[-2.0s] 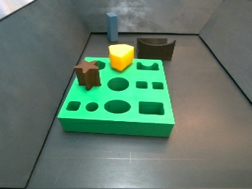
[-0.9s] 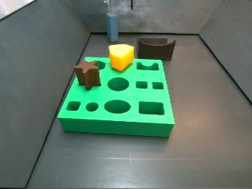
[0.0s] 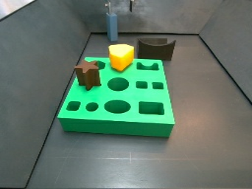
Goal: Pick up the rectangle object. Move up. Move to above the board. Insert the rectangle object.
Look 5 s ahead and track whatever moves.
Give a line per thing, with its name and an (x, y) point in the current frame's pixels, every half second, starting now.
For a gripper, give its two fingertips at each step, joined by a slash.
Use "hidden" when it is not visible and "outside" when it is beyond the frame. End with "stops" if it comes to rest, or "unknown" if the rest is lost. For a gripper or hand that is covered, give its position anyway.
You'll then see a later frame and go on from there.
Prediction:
blue rectangular block: (112, 27) (112, 27) (112, 27) (114, 26) (114, 26) (113, 21) (113, 13) (117, 3) hidden hidden hidden
gripper: (131, 12)/(112, 14) (126, 9)/(107, 10) (124, 19)/(106, 21) (118, 23)/(110, 24) (118, 23)/(110, 24) (117, 20)/(109, 21) (118, 9)/(109, 10) outside/(113, 0) outside outside outside

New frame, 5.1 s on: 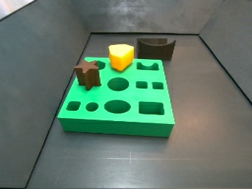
blue rectangular block: hidden hidden hidden hidden hidden hidden (117, 0) (119, 12) (121, 26) (123, 41) (134, 55)
gripper: outside outside outside outside outside outside outside (123, 1)/outside (119, 27)/(117, 21) (119, 39)/(119, 32) (133, 55)/(132, 47)

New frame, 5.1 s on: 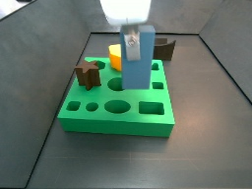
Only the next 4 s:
blue rectangular block: (137, 58) (145, 70) (151, 81) (155, 86) (158, 87) (157, 87) (152, 91) (148, 103) (146, 112)
green board with shaped holes: (118, 95) (118, 95) (118, 95) (118, 95) (118, 95) (118, 94) (117, 94) (114, 95) (113, 96)
gripper: (136, 59)/(135, 50) (145, 73)/(144, 63) (148, 83)/(147, 72) (154, 89)/(153, 78) (159, 90)/(157, 79) (156, 87)/(155, 77) (150, 91)/(149, 81) (147, 104)/(145, 92) (146, 113)/(144, 101)

